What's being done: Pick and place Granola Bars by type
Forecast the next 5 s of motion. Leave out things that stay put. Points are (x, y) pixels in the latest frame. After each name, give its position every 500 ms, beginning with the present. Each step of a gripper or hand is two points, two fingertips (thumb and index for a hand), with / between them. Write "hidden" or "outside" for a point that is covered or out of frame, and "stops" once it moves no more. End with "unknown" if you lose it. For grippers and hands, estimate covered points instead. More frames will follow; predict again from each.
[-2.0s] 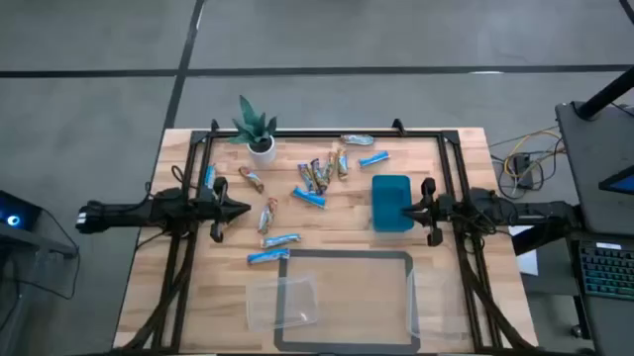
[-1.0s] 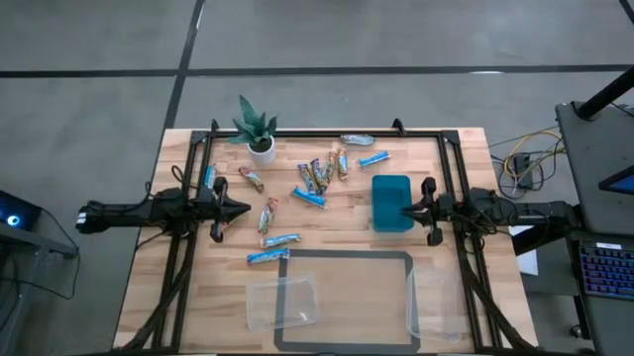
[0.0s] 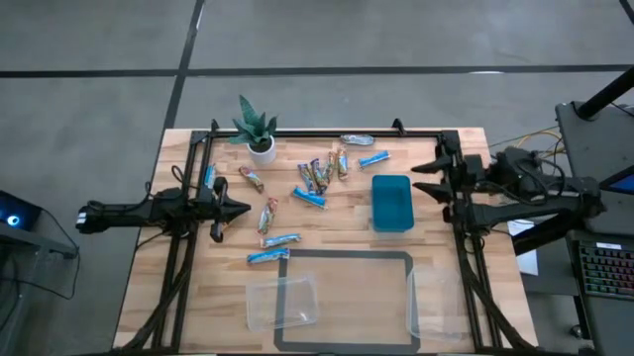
human hand: outside outside outside outside outside (432, 354)/(426, 324) (422, 354)/(419, 328) (417, 354)/(415, 336) (416, 354)/(414, 338) (416, 354)/(414, 337) (414, 354)/(411, 332)
robot's right gripper: (410, 182)/(409, 170) (383, 183)/(382, 168) (359, 182)/(358, 169) (361, 148)/(360, 134) (373, 130)/(371, 117) (374, 131)/(373, 119) (374, 144)/(373, 132) (373, 156)/(370, 145) (375, 164)/(371, 153) stops

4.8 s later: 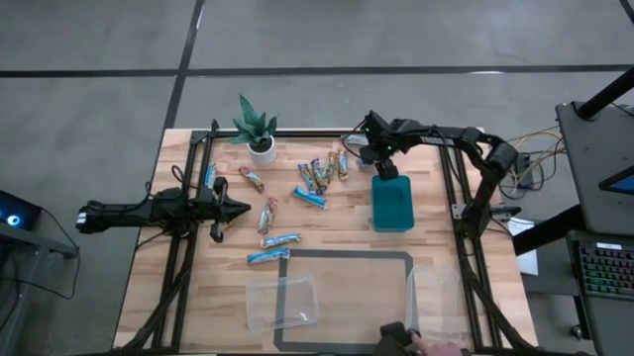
robot's right gripper: (374, 164)/(371, 153) (372, 163)/(369, 152) (371, 162)/(368, 151) (371, 162)/(368, 152) (370, 165)/(367, 155) (370, 163)/(370, 160) (373, 154)/(373, 153) (370, 145)/(370, 145) (367, 170)/(367, 170) (370, 228)/(370, 228) (396, 266)/(396, 266)

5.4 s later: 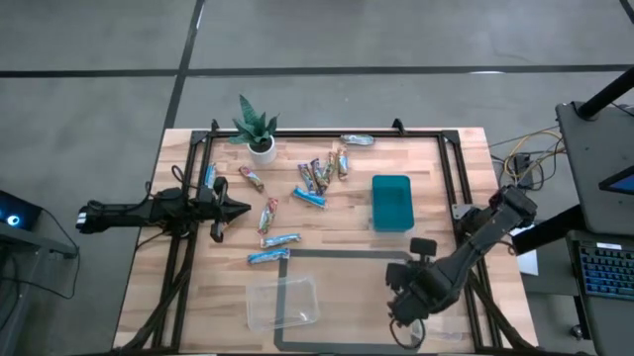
robot's right gripper: (411, 273)/(411, 273) (421, 283)/(421, 282) (429, 279)/(429, 279) (427, 283)/(427, 283) (426, 287)/(427, 282) (431, 290)/(431, 279) (420, 301)/(420, 288) (370, 271)/(376, 255) (307, 222)/(319, 210) (285, 169)/(303, 162) (308, 141)/(327, 137)

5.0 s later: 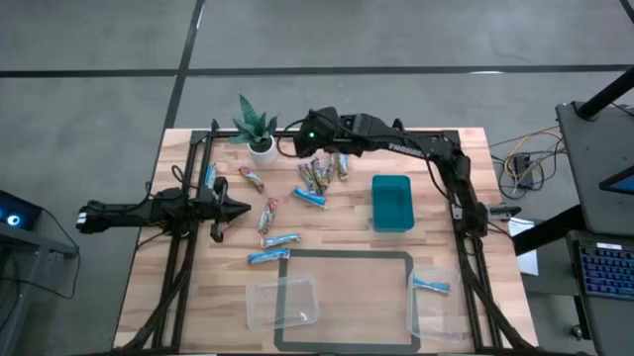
robot's right gripper: (309, 140)/(328, 136) (325, 146)/(342, 145) (332, 157)/(348, 156) (339, 164)/(354, 161) (337, 166)/(351, 163) (335, 168)/(348, 166) (335, 170)/(347, 167) (341, 171)/(347, 170) (345, 168)/(345, 168) (345, 167)/(345, 167) (336, 175)/(336, 175)

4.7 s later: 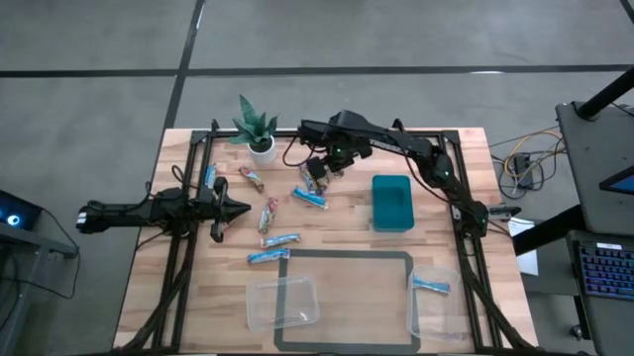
brown and light blue granola bar: (338, 161) hidden hidden hidden (423, 266) (432, 291) hidden hidden hidden hidden (431, 302)
robot's right gripper: (338, 168)/(338, 168) (335, 184)/(335, 184) (354, 224)/(354, 224) (410, 251)/(410, 251) (440, 272)/(440, 272) (450, 297)/(450, 297) (449, 300)/(449, 300) (442, 296)/(442, 295) (442, 301)/(443, 290) (436, 288)/(437, 272) (404, 260)/(407, 245)

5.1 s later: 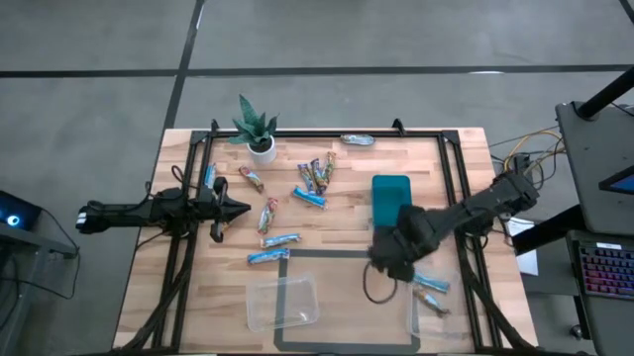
human hand: outside outside outside (361, 353)/(381, 351) (352, 346)/(372, 343) (345, 349)/(363, 344) (340, 351)/(358, 346) outside outside outside outside
robot's right gripper: (398, 251)/(401, 236) (377, 199)/(378, 184) (344, 162)/(339, 149) (334, 150)/(327, 139) (337, 154)/(330, 147) (336, 171)/(329, 164) (332, 174)/(325, 168) (331, 177)/(324, 171) (330, 177)/(329, 176) (336, 170)/(336, 170) (330, 153)/(330, 153)

